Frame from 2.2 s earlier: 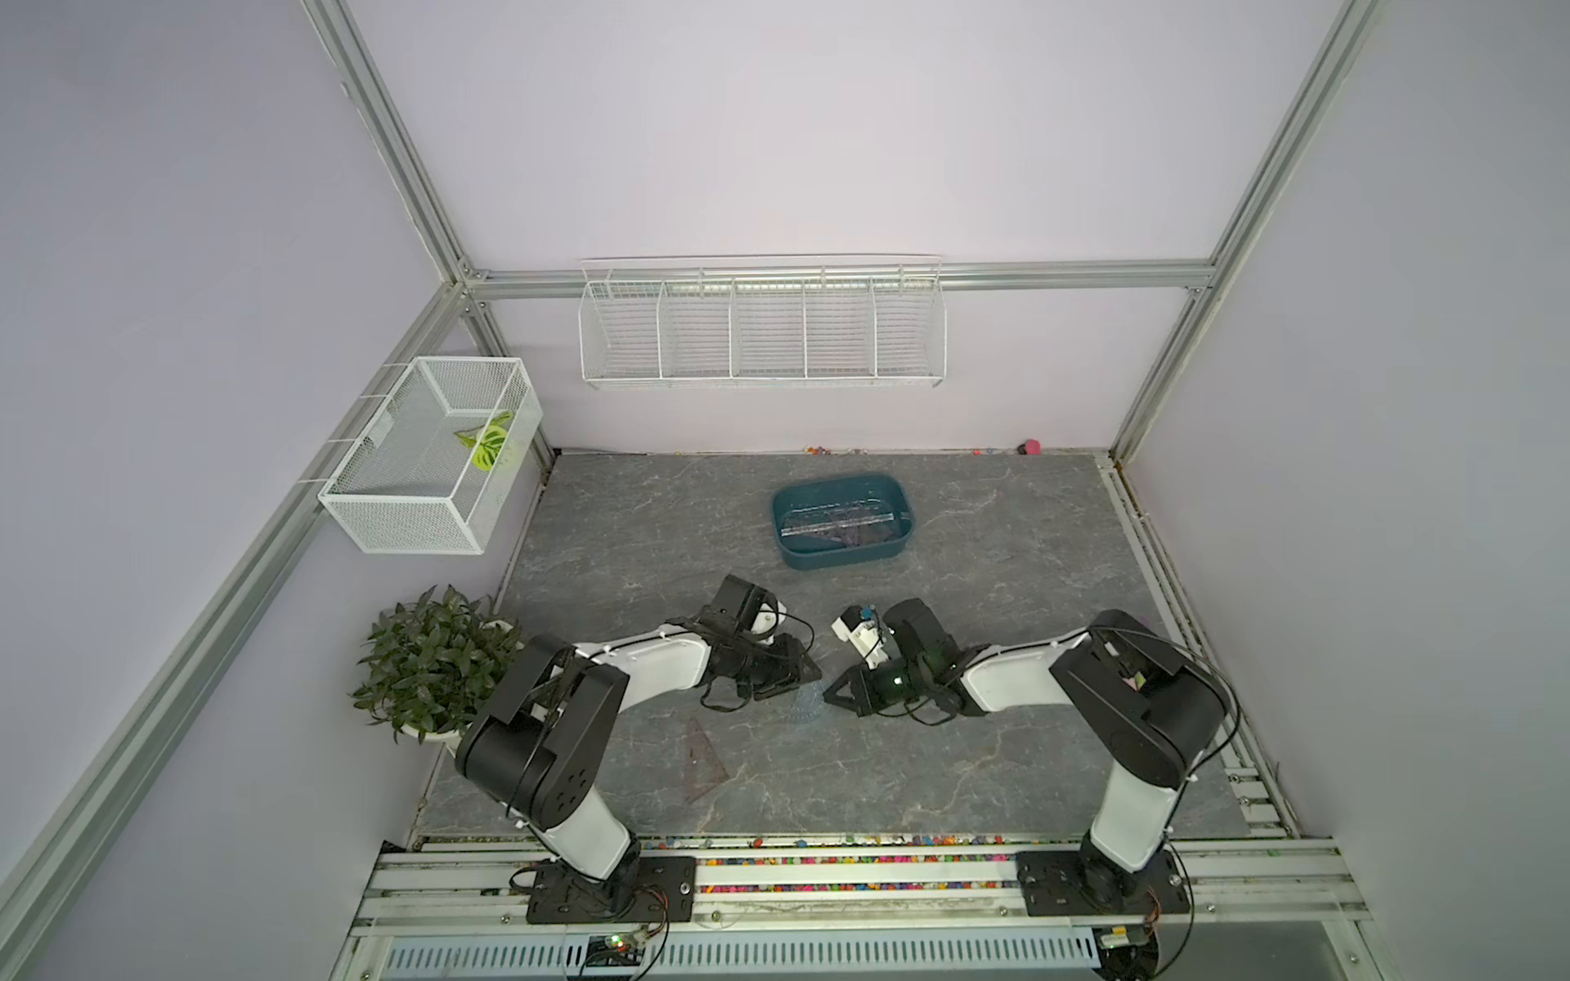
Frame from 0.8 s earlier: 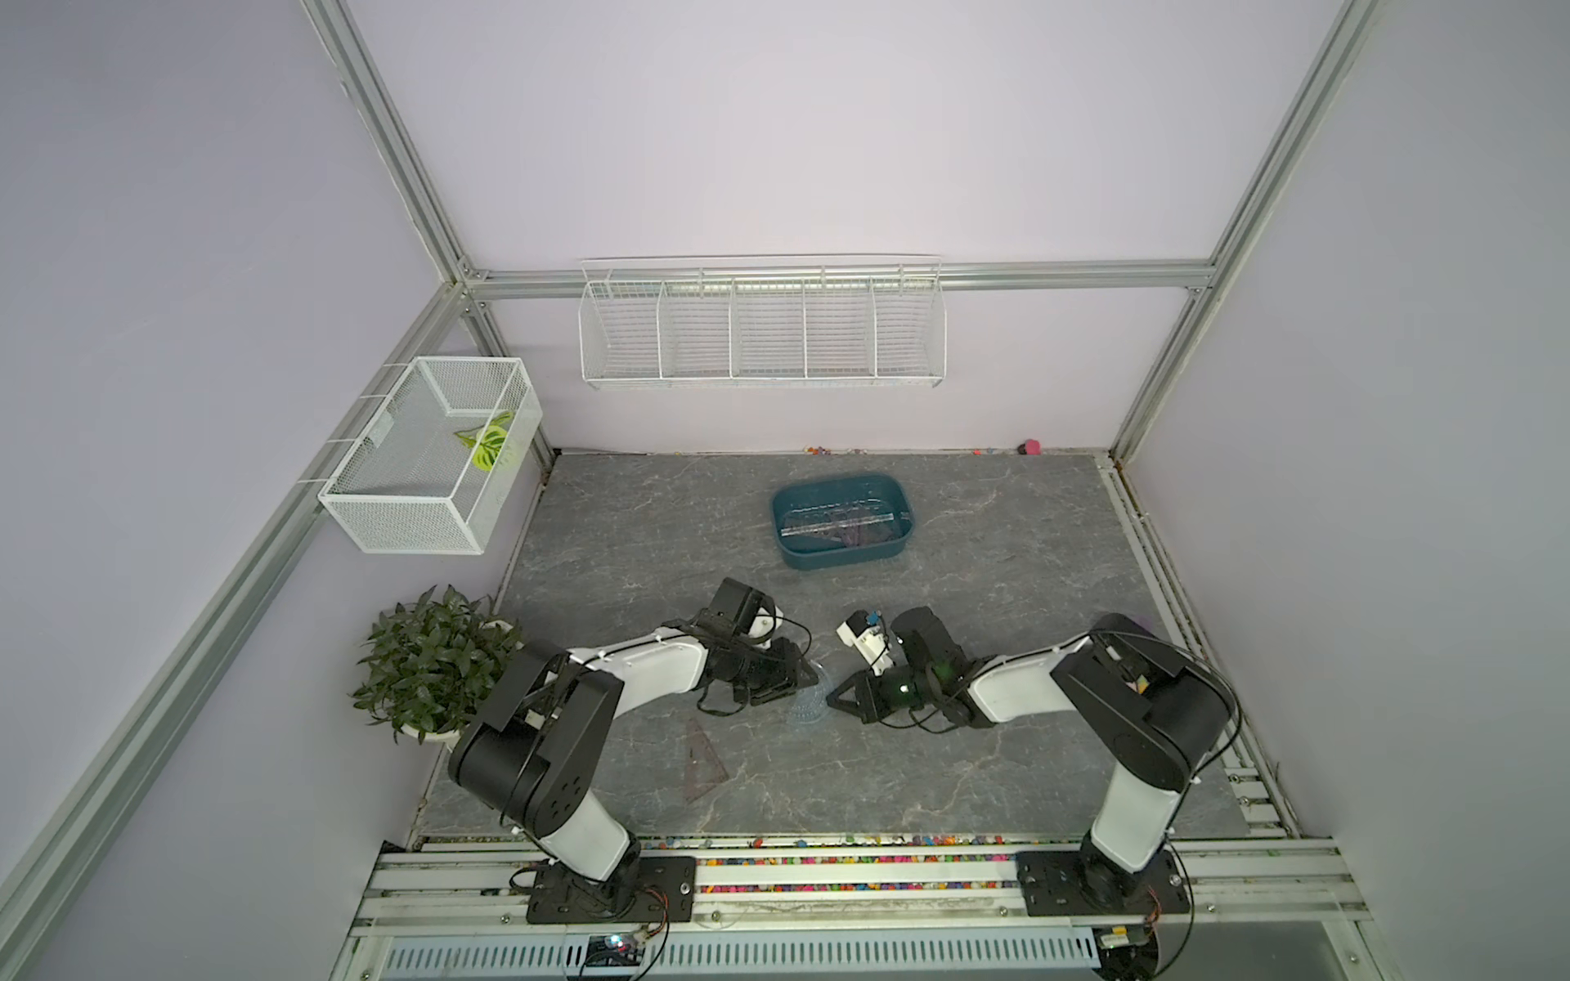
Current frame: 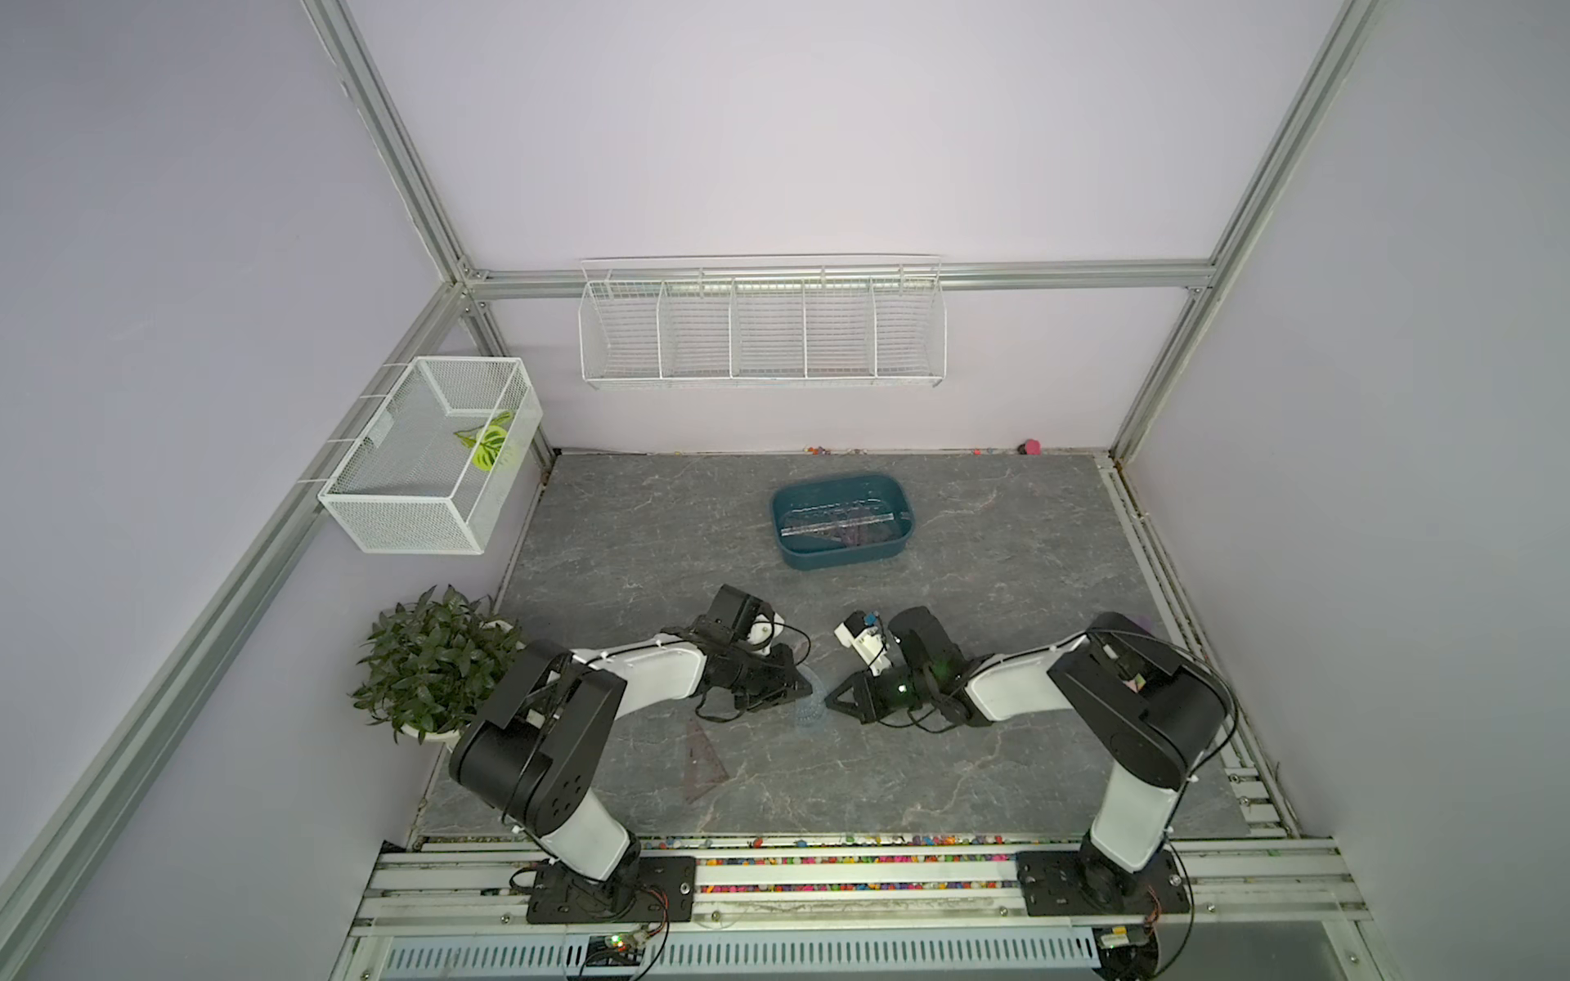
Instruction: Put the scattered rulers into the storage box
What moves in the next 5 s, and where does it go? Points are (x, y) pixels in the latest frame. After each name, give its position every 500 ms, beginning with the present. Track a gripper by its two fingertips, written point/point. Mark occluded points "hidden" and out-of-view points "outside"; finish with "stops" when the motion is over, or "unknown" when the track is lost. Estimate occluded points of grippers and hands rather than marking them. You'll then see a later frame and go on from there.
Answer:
clear blue triangle ruler: (809, 709) (812, 591) (827, 522) stops
clear red triangle ruler: (704, 760) (704, 760) (704, 760) (704, 760) (704, 760) (704, 760) (704, 765) (701, 769) (737, 739) (804, 694) (824, 672)
robot's left gripper: (804, 695)/(809, 694) (813, 579)/(815, 578) (826, 502)/(828, 501) (812, 515)/(828, 508) (780, 497)/(806, 487) (659, 607)/(688, 590) (620, 596)/(648, 572) (606, 595)/(633, 570) (615, 593)/(641, 569) (676, 600)/(702, 580) (749, 655)/(776, 640)
robot's right gripper: (827, 704)/(828, 704) (873, 664)/(874, 664) (880, 664)/(881, 664) (878, 661)/(880, 661) (848, 669)/(855, 666) (723, 751)/(742, 720) (700, 758)/(718, 725) (702, 774)/(716, 743) (732, 737)/(739, 725) (819, 672)/(830, 665) (831, 667)/(844, 665)

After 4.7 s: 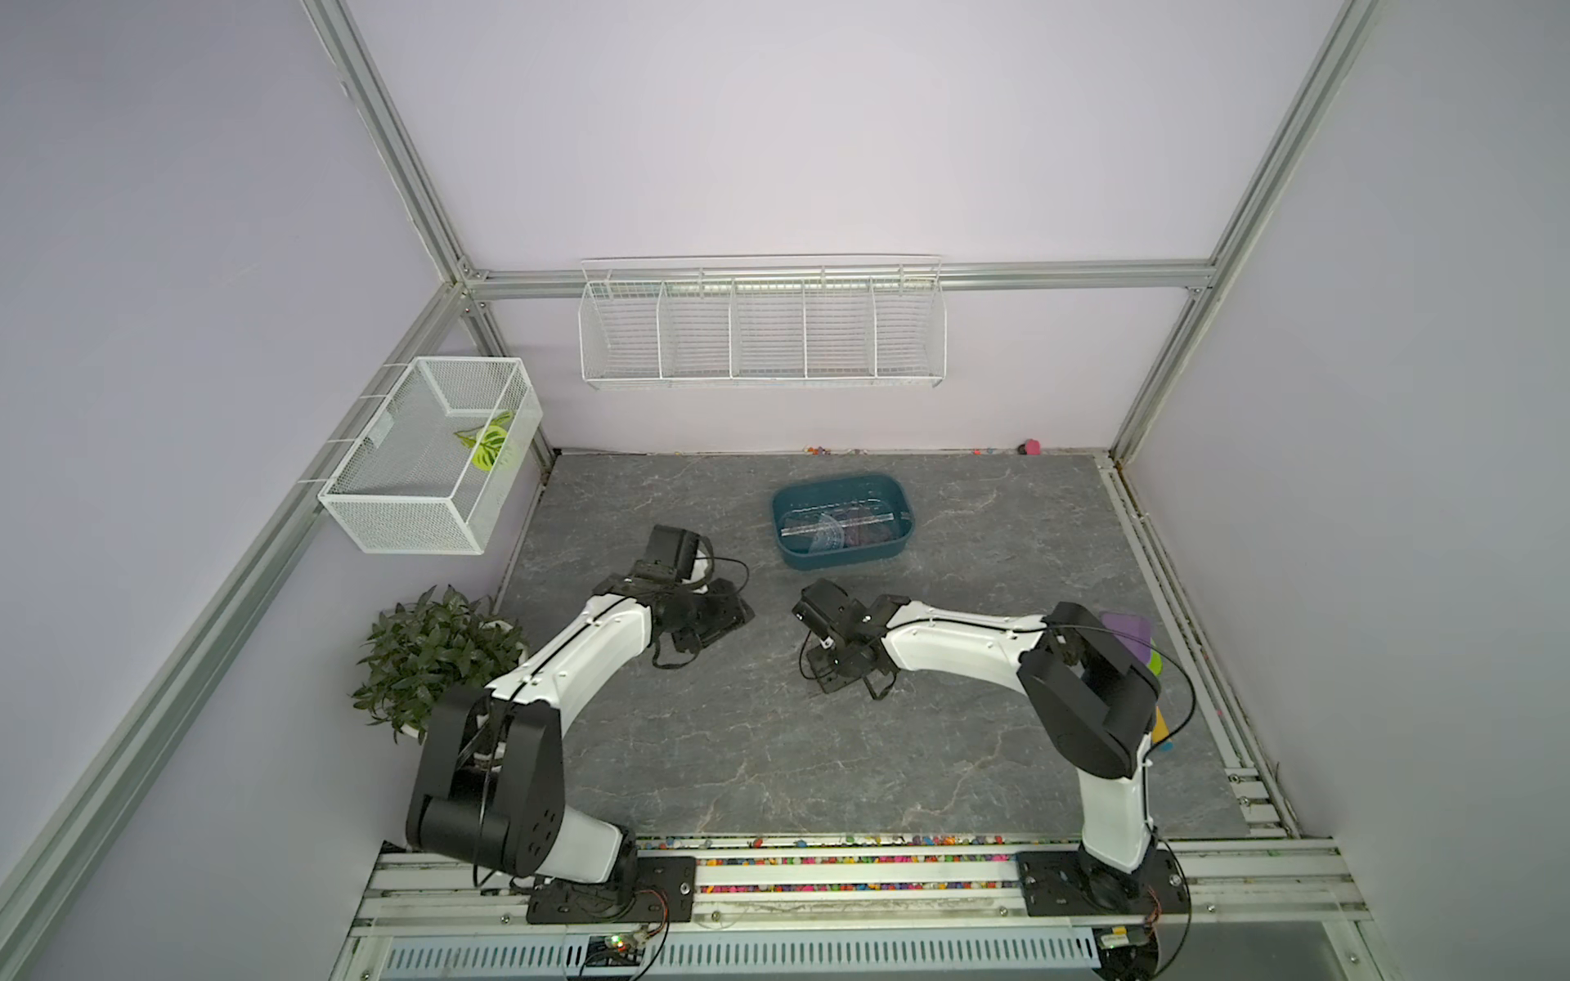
robot's left gripper: (725, 628)/(752, 612) (760, 663)/(787, 649) (771, 672)/(797, 659) (775, 676)/(800, 663) (781, 686)/(807, 673) (797, 695)/(821, 683) (841, 704)/(865, 696) (846, 687)/(870, 680) (788, 688)/(814, 678) (753, 687)/(779, 674) (770, 683)/(792, 668)
robot's right gripper: (829, 669)/(841, 662) (823, 672)/(835, 670) (828, 671)/(830, 671) (822, 663)/(824, 663) (822, 666)/(824, 665) (822, 664)/(823, 664) (848, 644)/(856, 644) (856, 653)/(861, 653) stops

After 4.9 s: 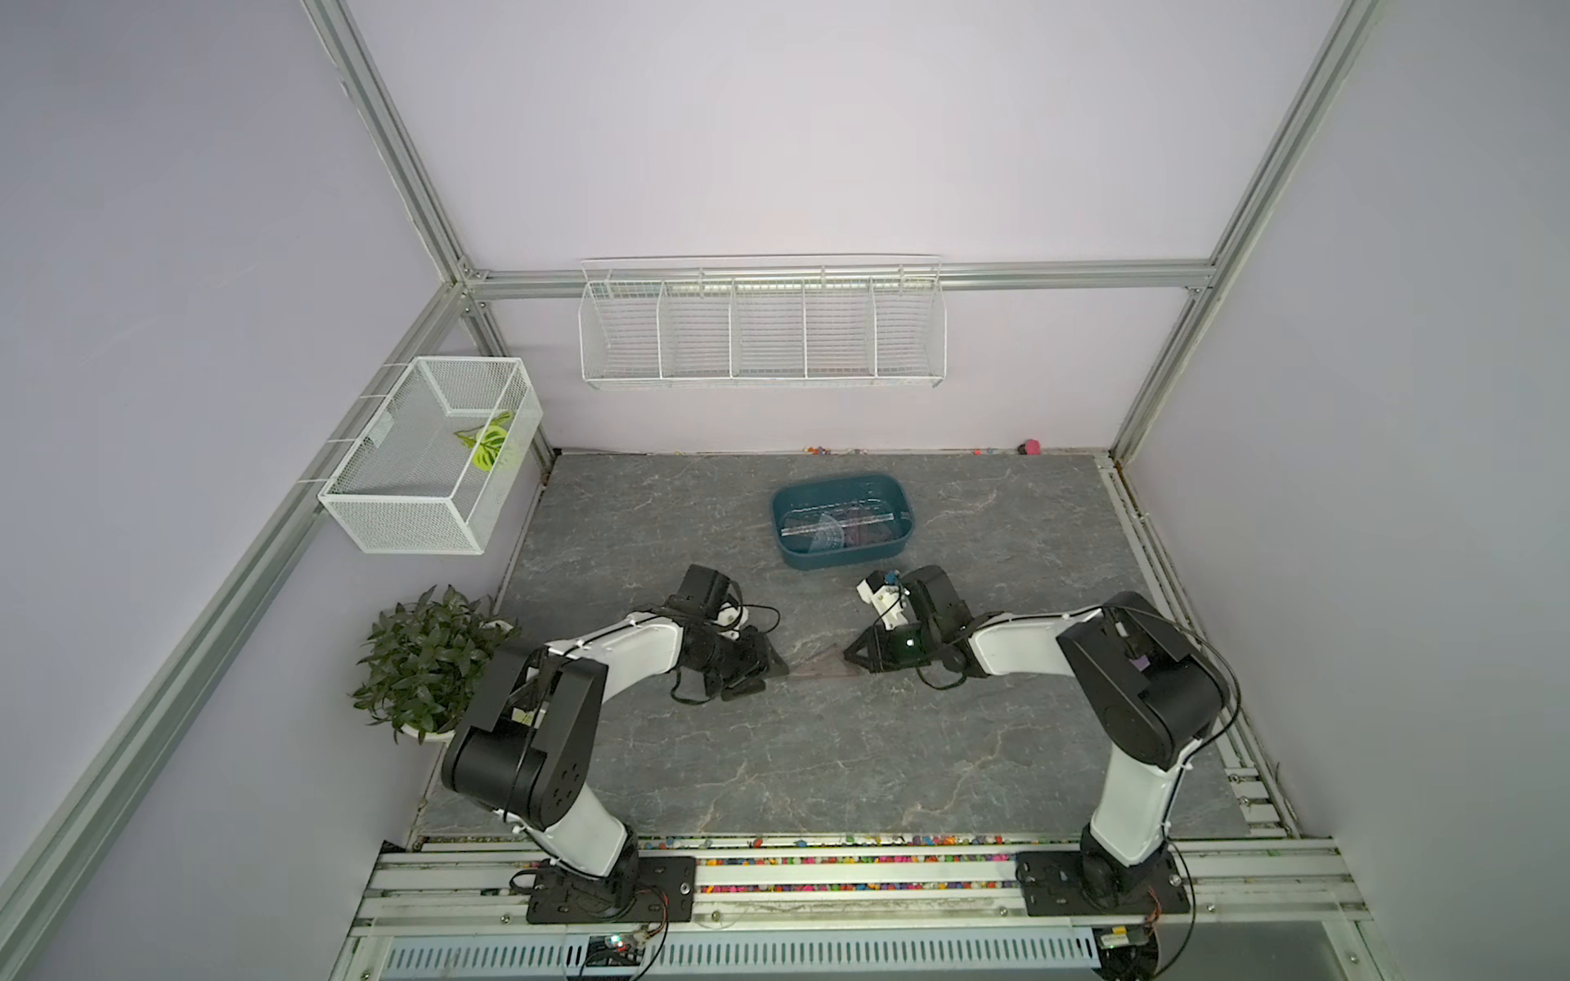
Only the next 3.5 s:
clear red triangle ruler: (817, 665) (819, 663) (816, 612) (844, 515) (845, 522) stops
robot's left gripper: (764, 685)/(787, 670) (792, 681)/(804, 670) (810, 647)/(811, 646) (851, 494)/(853, 493) (832, 523)/(843, 517) (736, 487)/(790, 479) (616, 597)/(674, 590) (609, 593)/(670, 587)
robot's right gripper: (845, 657)/(847, 657) (845, 656)/(847, 656) (893, 645)/(895, 645) (913, 638)/(914, 638) (909, 639)/(912, 640) (955, 570)/(1007, 574) (1013, 608)/(1074, 609) (1022, 582)/(1084, 587)

